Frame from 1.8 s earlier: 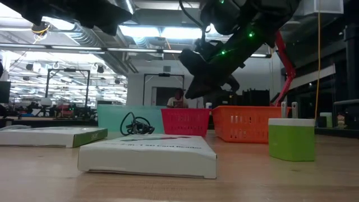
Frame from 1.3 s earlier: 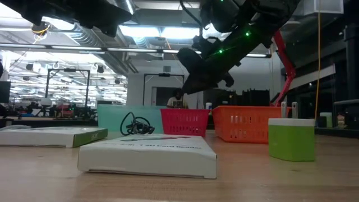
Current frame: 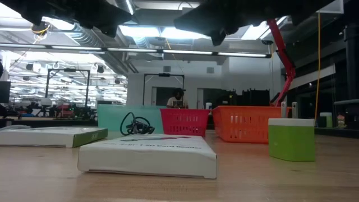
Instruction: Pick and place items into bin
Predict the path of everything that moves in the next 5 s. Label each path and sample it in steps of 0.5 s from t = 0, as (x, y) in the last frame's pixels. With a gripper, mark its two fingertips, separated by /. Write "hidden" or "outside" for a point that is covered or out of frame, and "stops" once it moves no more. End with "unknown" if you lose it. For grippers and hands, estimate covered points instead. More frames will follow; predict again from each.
robot's left gripper: (130, 18)/(130, 17) (130, 18)/(130, 17) (130, 18)/(130, 17) (130, 18)/(130, 17) (130, 18)/(130, 17) (130, 18)/(130, 18) (130, 18)/(130, 18) (130, 19)/(129, 19) (105, 19)/(105, 19) (66, 17)/(66, 17) (58, 44)/(58, 44)
robot's right gripper: (175, 25)/(175, 25) (178, 34)/(178, 34) (175, 46)/(175, 46) (174, 51)/(174, 51) (174, 52)/(174, 52) (174, 52)/(174, 52) (174, 49)/(174, 49) (174, 47)/(174, 47) (152, 54)/(152, 54) (136, 47)/(136, 47) (138, 52)/(138, 52)

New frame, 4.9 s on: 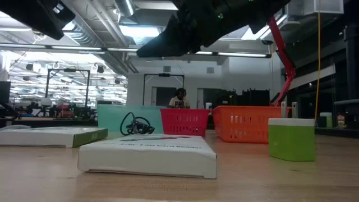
robot's left gripper: (61, 38)/(61, 38) (46, 81)/(46, 81) (27, 102)/(27, 102) (38, 105)/(38, 105) (30, 123)/(30, 123) (30, 125)/(30, 125) (33, 120)/(33, 120) (45, 115)/(45, 115) (45, 115)/(45, 115) (37, 122)/(37, 122) (41, 122)/(41, 122)
robot's right gripper: (138, 53)/(138, 53) (130, 85)/(130, 85) (120, 71)/(120, 71) (119, 69)/(119, 69) (120, 72)/(120, 72) (120, 72)/(120, 72) (120, 73)/(120, 73) (120, 73)/(120, 73) (122, 76)/(122, 76) stops

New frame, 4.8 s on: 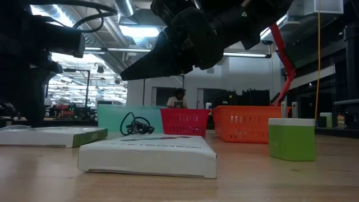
robot's left gripper: (40, 122)/(40, 122) (39, 125)/(39, 125) (39, 126)/(38, 126) (37, 131)/(37, 131) (35, 131)/(35, 132) (34, 135)/(34, 135) stops
robot's right gripper: (122, 77)/(122, 77) (122, 76)/(122, 76) (122, 76)/(122, 76) (122, 76)/(122, 76) (122, 77)/(122, 77) (123, 78)/(123, 78) (123, 78)/(123, 78) (125, 81)/(124, 80) (111, 103)/(110, 97) (104, 122)/(102, 112) (103, 124)/(99, 113)

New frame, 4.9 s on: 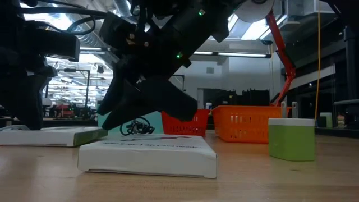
white and green Acer box: (52, 136) (52, 136) (52, 136) (52, 136) (52, 136) (51, 134) (49, 130) (52, 118) (49, 114) (50, 111) (53, 110)
robot's left gripper: (34, 134)/(34, 134) (34, 134)/(34, 134) (34, 136)/(33, 136) (34, 135)/(34, 135) (34, 135)/(34, 135) (34, 135)/(34, 135) (35, 135)/(35, 135) (37, 138)/(37, 138) (42, 136)/(42, 136) (46, 135)/(46, 135) (47, 134)/(47, 134)
robot's right gripper: (103, 124)/(99, 113) (103, 124)/(99, 113) (99, 125)/(95, 115) (99, 132)/(95, 122) (94, 134)/(89, 122) (89, 129)/(85, 118) (89, 125)/(85, 113) (88, 102)/(85, 91) (80, 95)/(78, 85) (74, 90)/(73, 79) (74, 87)/(73, 77)

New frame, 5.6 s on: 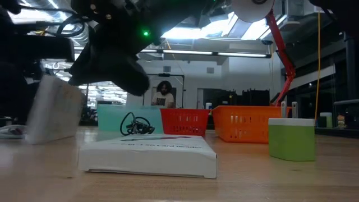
white and green Acer box: (56, 109) (110, 136) (111, 136) (111, 136) (111, 136) (119, 137) (94, 139) (69, 139) stops
white card reader box: (149, 155) (149, 155) (149, 155) (149, 155) (149, 155) (153, 157) (165, 163) (165, 163) (165, 163) (165, 163) (178, 161)
robot's left gripper: (54, 130)/(54, 130) (59, 129)/(59, 129) (58, 128)/(58, 128) (70, 119)/(70, 119) (87, 115)/(87, 115) (95, 130)/(95, 130) (68, 131)/(68, 131) (50, 104)/(50, 104) (44, 116)/(44, 116) (36, 121)/(36, 121) (36, 121)/(36, 121)
robot's right gripper: (69, 82)/(69, 72) (69, 85)/(70, 75) (107, 68)/(106, 64) (150, 56)/(148, 62) (157, 72)/(159, 84) (151, 83)/(155, 95) (149, 79)/(153, 92) (150, 79)/(153, 92) (147, 97)/(148, 102) (131, 113)/(131, 113) (113, 136)/(113, 136)

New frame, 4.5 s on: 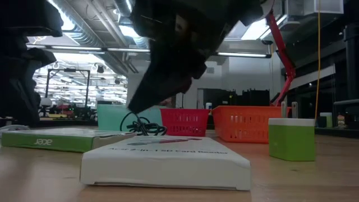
white and green Acer box: (69, 139) (66, 139) (63, 139) (62, 139) (62, 139) (61, 139) (58, 139) (58, 139) (58, 139) (59, 138) (61, 137)
white card reader box: (165, 163) (178, 161) (191, 159) (199, 158) stops
robot's left gripper: (36, 121)/(36, 121) (36, 121)/(36, 121) (37, 121)/(37, 121) (41, 119)/(41, 119) (41, 118)/(41, 118) (27, 124)/(27, 124) (15, 121)/(15, 121) outside outside outside outside
robot's right gripper: (131, 113)/(131, 113) (113, 136)/(113, 136) (148, 150)/(148, 150) (125, 125)/(125, 125) (116, 142)/(116, 142) (115, 140)/(115, 140) (115, 139)/(115, 139) (116, 139)/(116, 139) (115, 138)/(115, 138) (126, 115)/(126, 115) (137, 119)/(137, 119)

